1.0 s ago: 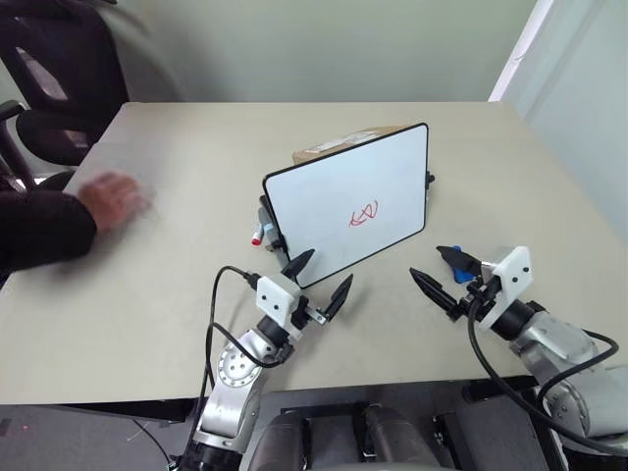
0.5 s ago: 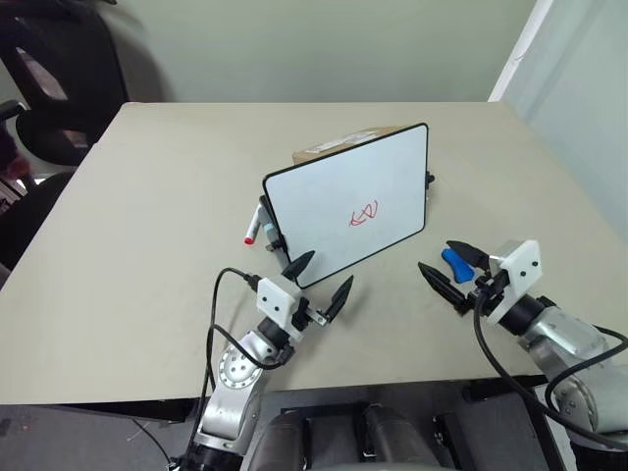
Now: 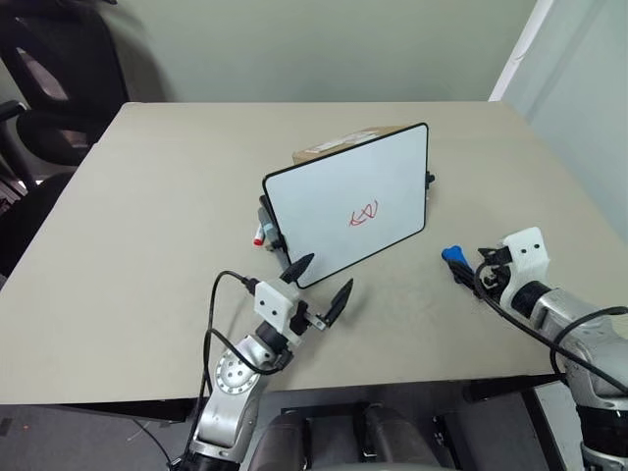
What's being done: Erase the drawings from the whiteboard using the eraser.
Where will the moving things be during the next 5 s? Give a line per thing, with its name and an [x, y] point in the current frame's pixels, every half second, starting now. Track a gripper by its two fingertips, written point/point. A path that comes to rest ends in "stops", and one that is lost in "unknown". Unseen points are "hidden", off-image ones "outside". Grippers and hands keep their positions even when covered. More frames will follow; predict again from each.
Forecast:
blue eraser: [458, 263] [459, 262] [450, 255] [375, 215] [364, 223] [367, 227] [373, 207] [376, 231] [378, 209] [364, 218] [350, 230]
right gripper: [447, 261]/[478, 250] [451, 266]/[472, 255] [446, 261]/[461, 252] [372, 224]/[387, 215] [360, 232]/[375, 223] [363, 235]/[377, 227] [370, 216]/[384, 208] [374, 238]/[387, 230] [375, 217]/[389, 208] [361, 226]/[376, 218] [348, 237]/[362, 230]

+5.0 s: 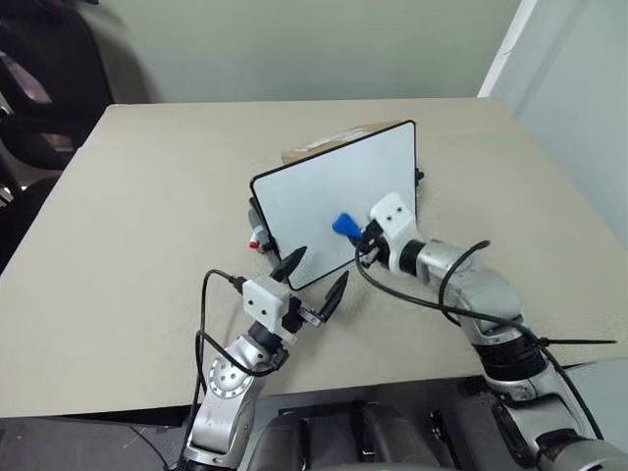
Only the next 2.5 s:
blue eraser: [350, 230] [363, 208] [369, 202] [387, 213] [453, 259] [453, 275]
right gripper: [348, 237]/[362, 230] [360, 217]/[374, 208] [364, 211]/[380, 202] [384, 223]/[398, 214] [445, 266]/[466, 255] [433, 279]/[468, 260]

